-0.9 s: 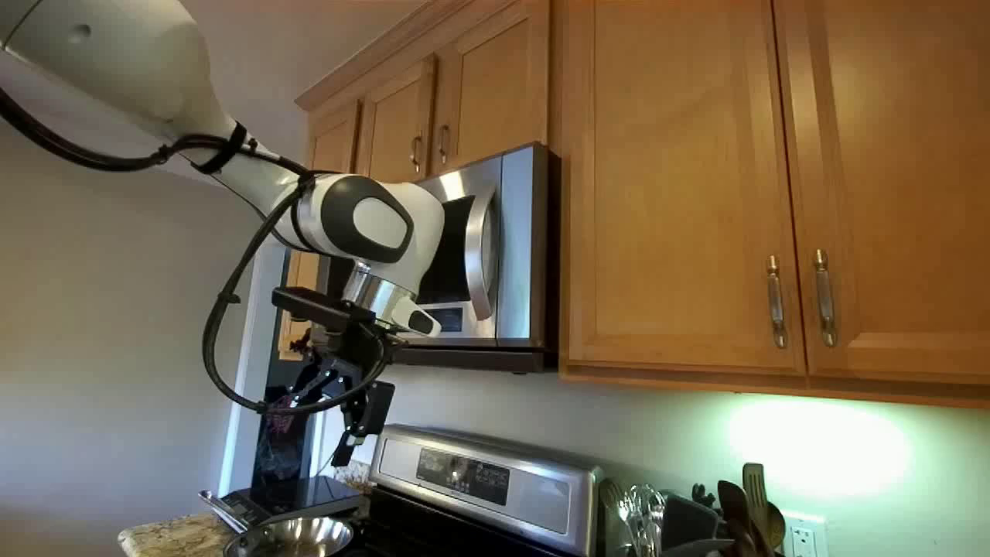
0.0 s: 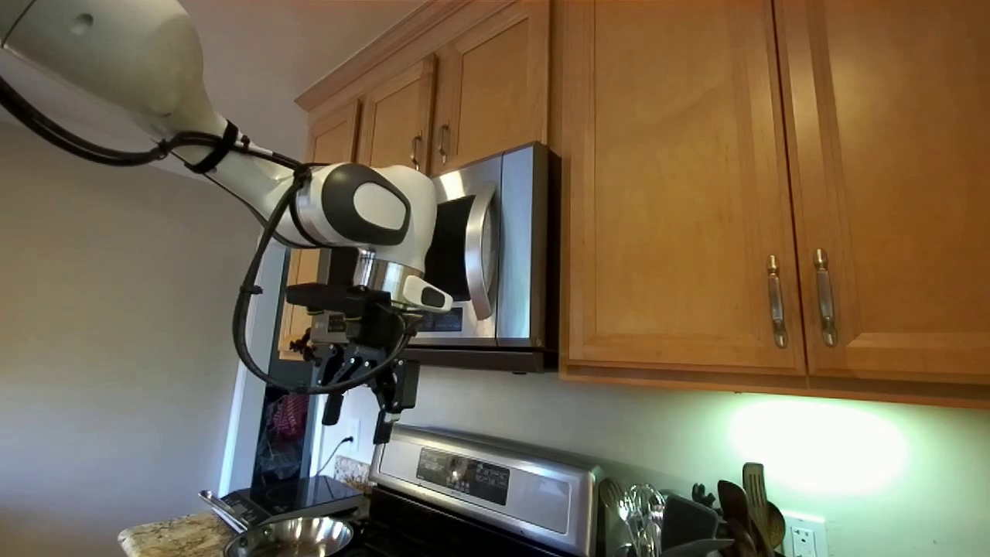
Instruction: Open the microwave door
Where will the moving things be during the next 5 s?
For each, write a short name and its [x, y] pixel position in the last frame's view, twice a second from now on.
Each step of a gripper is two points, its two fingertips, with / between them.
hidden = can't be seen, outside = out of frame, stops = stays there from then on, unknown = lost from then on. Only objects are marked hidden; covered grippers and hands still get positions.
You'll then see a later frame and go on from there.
stainless steel microwave door: [408, 258] [408, 258] [408, 258] [408, 258] [408, 258] [408, 258] [408, 258] [408, 258] [408, 258] [395, 256] [381, 251]
gripper: [381, 443]/[333, 426] [444, 354]/[395, 363] [470, 299]/[430, 313] [474, 292]/[435, 306] [479, 273]/[442, 285] [491, 246]/[457, 254] [491, 256]/[473, 257] [490, 260]/[480, 261] [487, 262]/[485, 262] [459, 260]/[457, 260] [427, 250]/[415, 256]

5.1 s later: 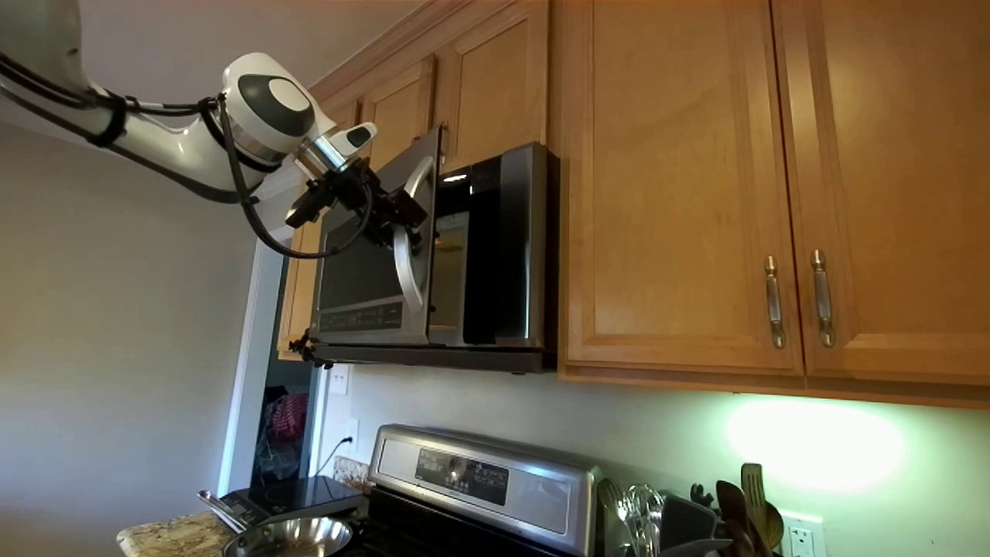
stainless steel microwave door: [379, 251] [370, 248] [362, 246] [355, 245] [348, 243] [344, 241] [343, 241] [343, 241] [340, 241] [326, 239] [311, 238]
gripper: [425, 248]/[411, 255] [406, 246]/[380, 255] [365, 266]/[346, 276] [335, 252]/[326, 271] [373, 222]/[364, 242] [457, 229]/[430, 240] [496, 280]/[459, 278] [470, 311]/[432, 307] [439, 320]/[399, 317] [410, 318]/[370, 319] [397, 295]/[356, 301]

